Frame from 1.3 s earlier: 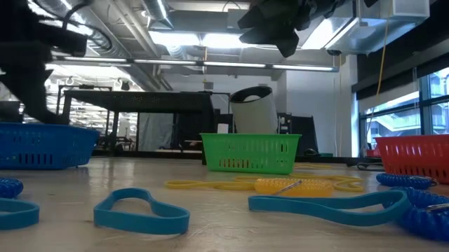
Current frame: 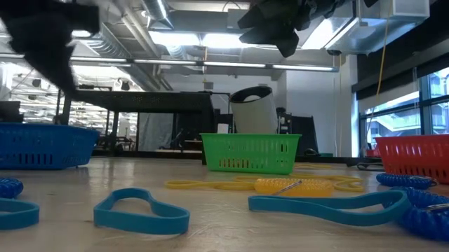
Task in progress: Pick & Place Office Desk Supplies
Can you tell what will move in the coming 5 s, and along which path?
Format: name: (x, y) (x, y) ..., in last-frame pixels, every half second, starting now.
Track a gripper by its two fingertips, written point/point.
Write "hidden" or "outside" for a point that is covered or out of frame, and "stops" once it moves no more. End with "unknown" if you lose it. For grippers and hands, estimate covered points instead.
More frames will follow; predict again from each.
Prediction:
blue spiral coil keychain: (4, 188) (4, 188) (4, 188) (4, 188) (6, 187) (44, 165) (118, 109) (169, 44) (205, 14) (217, 10) (217, 11)
robot's left gripper: (81, 99)/(82, 100) (119, 79)/(110, 72) (72, 160)/(49, 156) (28, 166)/outside (14, 204)/outside (30, 199)/(26, 200) (160, 69)/(160, 69) (182, 23)/(183, 23) outside outside outside
robot's right gripper: (239, 25)/(240, 40) (239, 25)/(240, 40) (239, 25)/(240, 40) (239, 25)/(240, 40) (239, 25)/(240, 40) (239, 24)/(240, 39) outside/(225, 15) outside/(219, 17) outside/(217, 15) outside/(217, 14) (217, 4)/(217, 7)

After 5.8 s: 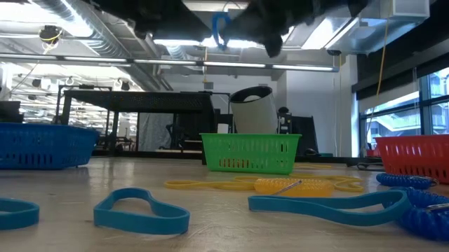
blue spiral coil keychain: (222, 30) (243, 92) (247, 121) (249, 145) (254, 160) stops
robot's left gripper: (204, 37)/(210, 34) (202, 34)/(208, 31) (201, 33)/(207, 30) (197, 29)/(201, 24) (131, 100)/(117, 89) (60, 99)/(12, 70) (73, 132)/(17, 107) (74, 146)/(24, 124) (52, 183)/(2, 177) (27, 172)/outside (24, 155)/outside
robot's right gripper: (221, 34)/(222, 36) (246, 97)/(247, 98) (250, 131)/(250, 132) (245, 128)/(248, 132) (229, 101)/(233, 110) (230, 100)/(233, 109) (228, 99)/(232, 108) (228, 99)/(232, 107) (225, 99)/(232, 106) (226, 94)/(234, 101) (226, 94)/(234, 100)

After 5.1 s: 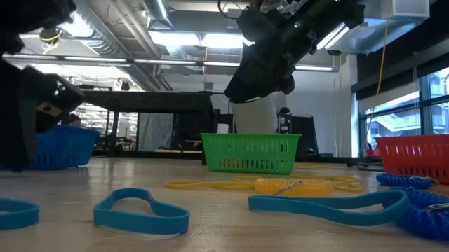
teal rubber band: (10, 213) (10, 213) (10, 213) (151, 55) (150, 9) (138, 7) hidden hidden hidden (52, 103) (37, 112)
robot's left gripper: (21, 167)/outside (22, 213)/outside (2, 217)/(0, 217) (160, 47)/(160, 47) outside outside outside outside (172, 32)/(172, 32) (106, 81)/(106, 81) (51, 109)/(51, 109)

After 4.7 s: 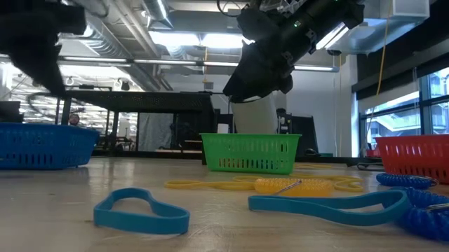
teal rubber band: (52, 103) (37, 112) hidden hidden hidden hidden hidden hidden hidden hidden hidden
orange spiral coil keychain: (293, 187) (293, 187) (293, 187) (293, 187) (293, 187) (292, 187) (287, 186) (281, 183) (276, 180) hidden hidden
robot's left gripper: (67, 99)/(67, 99) (42, 118)/(42, 118) (30, 120)/(31, 124) (98, 66)/(98, 63) (115, 63)/(109, 59) (124, 73)/(118, 72) (124, 73)/(118, 71) (123, 73)/(118, 71) (123, 72)/(118, 71) (129, 67)/(126, 66) (145, 52)/(145, 50)
robot's right gripper: (225, 93)/(232, 99) (225, 93)/(232, 99) (224, 91)/(232, 100) (249, 48)/(245, 69) (309, 16)/(282, 44) (314, 157)/(285, 153) (291, 198)/(275, 187) (293, 200)/(290, 198) (269, 147)/(269, 147) outside outside

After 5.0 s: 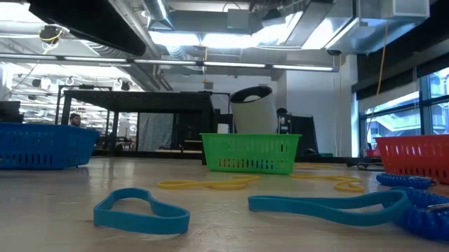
orange spiral coil keychain: hidden hidden (243, 141) (241, 154) (240, 160) stops
yellow rubber band: (332, 181) (332, 181) (332, 181) (332, 181) (332, 181) (332, 181) (332, 181) (332, 181) (334, 181) (334, 170) (312, 120)
robot's left gripper: (145, 52)/(145, 50) (149, 55)/(150, 53) (149, 55)/(149, 54) (147, 57)/(147, 55) (156, 72)/(154, 68) (169, 98)/(166, 96) stops
robot's right gripper: outside (238, 113)/(238, 113) (236, 131)/(237, 131) (229, 121)/(239, 124) (236, 47)/(243, 61) (282, 60)/(286, 76) (315, 140)/(323, 142) (325, 187)/(330, 182) (328, 190)/(330, 188) (329, 181)/(329, 180) (302, 97)/(302, 97)

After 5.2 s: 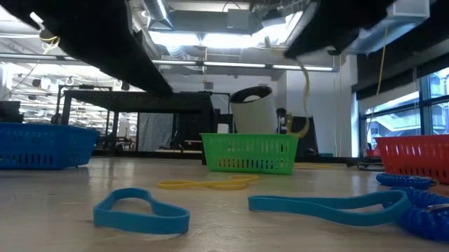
yellow rubber band: (299, 92) (272, 54) (261, 35) (260, 30) (260, 28) (259, 30) (256, 34) hidden hidden hidden hidden
robot's left gripper: (172, 95)/(170, 92) (224, 26)/(228, 5) (244, 12)/outside (252, 17)/outside (258, 4)/outside outside (254, 16)/(254, 15) (132, 66)/(133, 66) (59, 107)/(59, 107) (7, 128)/(7, 128) (4, 129)/(7, 132)
robot's right gripper: (285, 56)/(285, 56) (270, 26)/(270, 26) outside outside outside outside outside outside outside outside outside

